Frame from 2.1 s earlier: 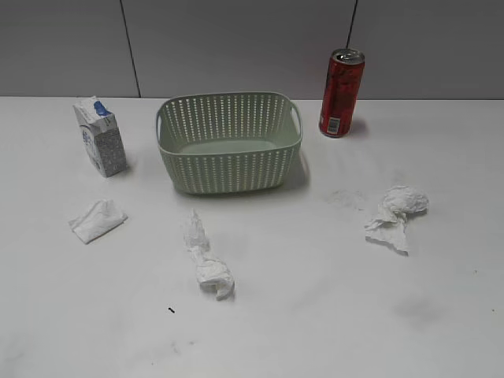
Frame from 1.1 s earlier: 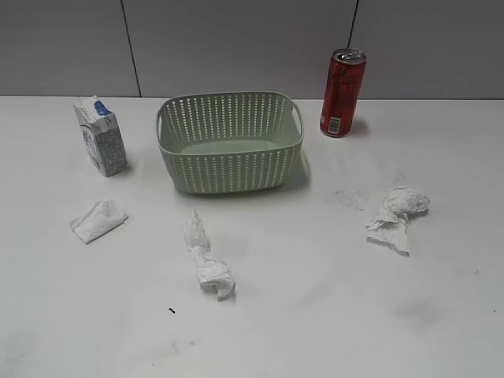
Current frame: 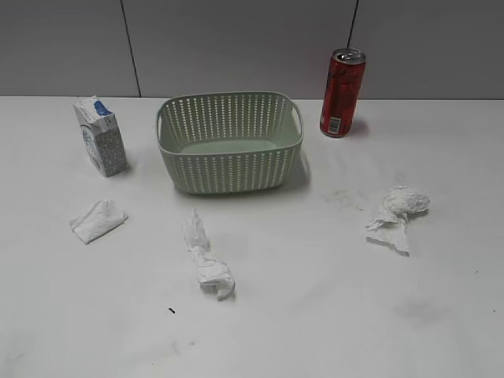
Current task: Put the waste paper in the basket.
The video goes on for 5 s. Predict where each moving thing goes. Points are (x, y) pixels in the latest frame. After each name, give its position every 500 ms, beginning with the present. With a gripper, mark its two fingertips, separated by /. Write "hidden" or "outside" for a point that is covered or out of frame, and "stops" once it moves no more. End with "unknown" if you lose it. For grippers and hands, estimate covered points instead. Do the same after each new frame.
crumpled white tissue: (397, 217) (397, 217) (397, 217) (395, 219) (385, 191) (373, 157) (341, 111) (258, 58) (238, 108) (237, 150) hidden
robot's right gripper: outside outside (410, 184)/(449, 172) (385, 205)/(416, 189) (380, 217)/(406, 203) (388, 217)/(391, 216) (341, 88)/(344, 87) (255, 21)/(257, 19) (230, 95)/(259, 76) (211, 83)/(250, 64) (188, 207)/(226, 189)

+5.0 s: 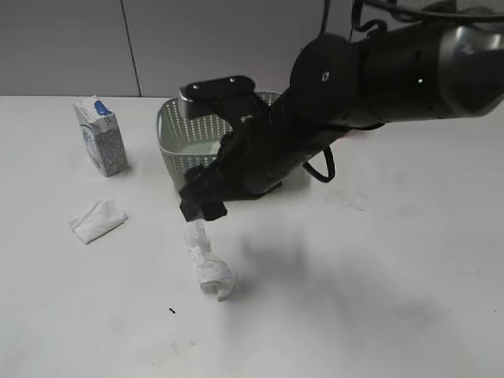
long twisted white tissue: (208, 258) (204, 255) (200, 253) (184, 93) (221, 74) (239, 140) stops
robot's left gripper: outside outside outside outside outside outside outside outside outside outside (38, 174)/(78, 194)
robot's right gripper: (188, 207)/(226, 189) (192, 269)/(226, 247) (218, 275)/(227, 266) (191, 116)/(193, 114) (240, 81)/(243, 79) (231, 127)/(266, 109) (320, 29)/(362, 19) (489, 44)/outside outside outside outside

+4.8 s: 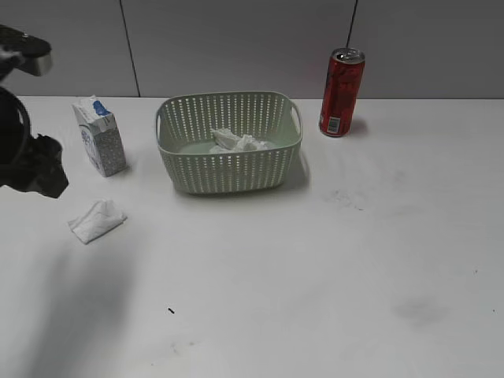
folded white tissue: (98, 220) (98, 220) (97, 223) (77, 192) (125, 178) (175, 164) (226, 151) (231, 151) stops
robot's left gripper: (10, 166)/(53, 188) (64, 196)/(99, 216) (86, 215)/(114, 232) (83, 205)/(83, 205) (113, 20)/(113, 20) (224, 49)/(225, 50) (208, 98)/(246, 114) (139, 43)/(181, 57) outside/(14, 54) outside outside

